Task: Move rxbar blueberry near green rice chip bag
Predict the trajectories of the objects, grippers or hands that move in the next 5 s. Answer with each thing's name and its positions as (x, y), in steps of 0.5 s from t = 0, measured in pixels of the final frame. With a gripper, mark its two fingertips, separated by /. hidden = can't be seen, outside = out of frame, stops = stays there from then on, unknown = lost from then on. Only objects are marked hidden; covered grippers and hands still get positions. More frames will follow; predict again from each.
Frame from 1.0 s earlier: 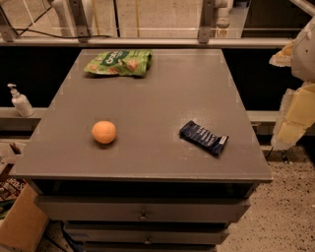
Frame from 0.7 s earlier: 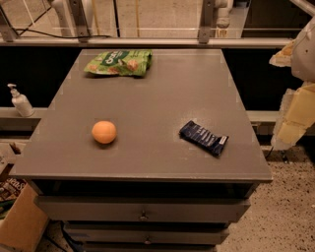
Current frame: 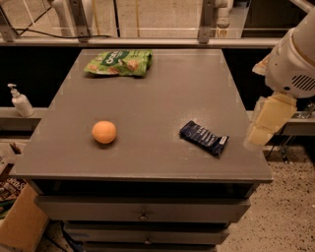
dark blue snack bar: (204, 139) (204, 139) (204, 139) (204, 139) (202, 137) (201, 133) (204, 127) (208, 121) (208, 115) (205, 111) (197, 95)
robot gripper with yellow fingers: (251, 147)/(254, 70) (231, 149)/(241, 80) (218, 154)/(231, 93) (212, 157)/(227, 101) (208, 152)/(219, 116) (207, 144)/(213, 127) (210, 135)/(214, 122) (213, 125)/(215, 117) (214, 117)/(216, 111) (211, 113)/(212, 108) (203, 98)/(204, 93)

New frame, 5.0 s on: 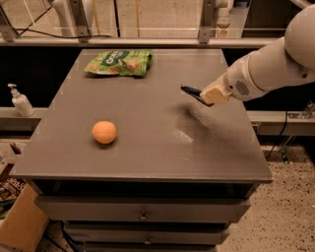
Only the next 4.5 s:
dark blue snack bar: (197, 95) (185, 79) (170, 73) (161, 75) (153, 76) (148, 78) (149, 81) stops
robot gripper with yellow fingers: (203, 98)/(204, 93) (189, 83)/(190, 78) (172, 76)/(174, 72) (163, 77)/(165, 73) (155, 79)/(157, 74) (148, 83)/(152, 72) (145, 93)/(154, 65) (147, 100)/(161, 61) (158, 101)/(179, 61) (171, 98)/(196, 60)

